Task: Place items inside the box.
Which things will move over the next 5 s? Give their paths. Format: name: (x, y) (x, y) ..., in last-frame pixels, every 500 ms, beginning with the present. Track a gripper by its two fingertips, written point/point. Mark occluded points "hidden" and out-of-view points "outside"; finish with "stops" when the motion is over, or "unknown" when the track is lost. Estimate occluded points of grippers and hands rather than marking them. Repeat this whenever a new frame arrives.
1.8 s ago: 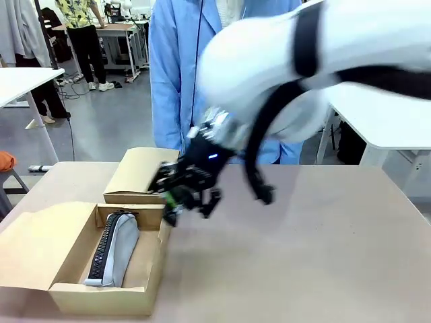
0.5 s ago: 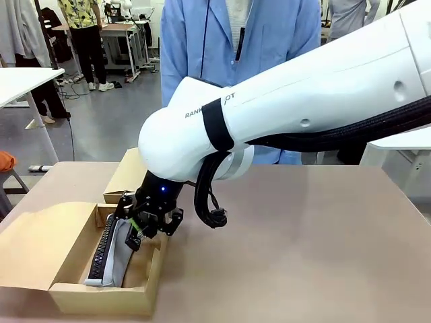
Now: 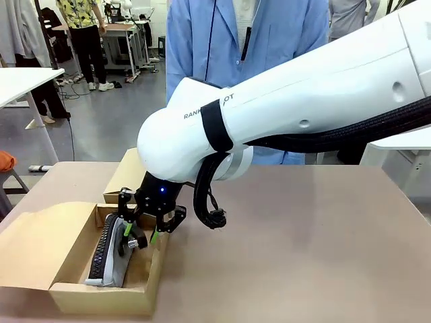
black stapler: (134, 239) (142, 269) stops
robot's right gripper: (158, 241)/(121, 229) (159, 241)/(120, 228) (174, 226)/(136, 210) (263, 220)/(234, 188) (259, 220)/(227, 190) (334, 192)/(310, 156) (423, 236)/(398, 191) stops

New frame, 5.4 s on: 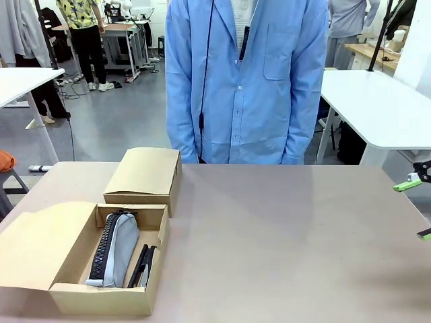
cardboard box with hinged lid: (90, 258) (90, 258) (90, 258) (90, 258) (90, 258) (90, 258) (90, 258) (90, 258) (91, 257) (91, 250) (99, 248)
robot's left gripper: outside outside outside outside/(19, 206) (8, 247)/(32, 220) (16, 249)/(40, 223) (8, 252)/(30, 226) (10, 251)/(31, 226) (21, 239)/(44, 212) (13, 212)/(39, 181) (37, 209)/(61, 175)

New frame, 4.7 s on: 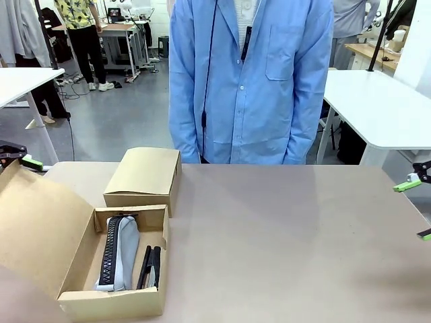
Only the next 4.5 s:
cardboard box with hinged lid: (91, 247) (104, 248) (115, 256) (117, 257) stops
robot's left gripper: (15, 203)/(41, 170) (52, 201)/(72, 166) (72, 170)/(85, 130) (99, 197)/(116, 158) (118, 228)/(139, 193) (122, 247)/(143, 215) (112, 247)/(134, 214) (47, 208)/(76, 180) (8, 170)/(42, 179) (21, 163)/(46, 185)

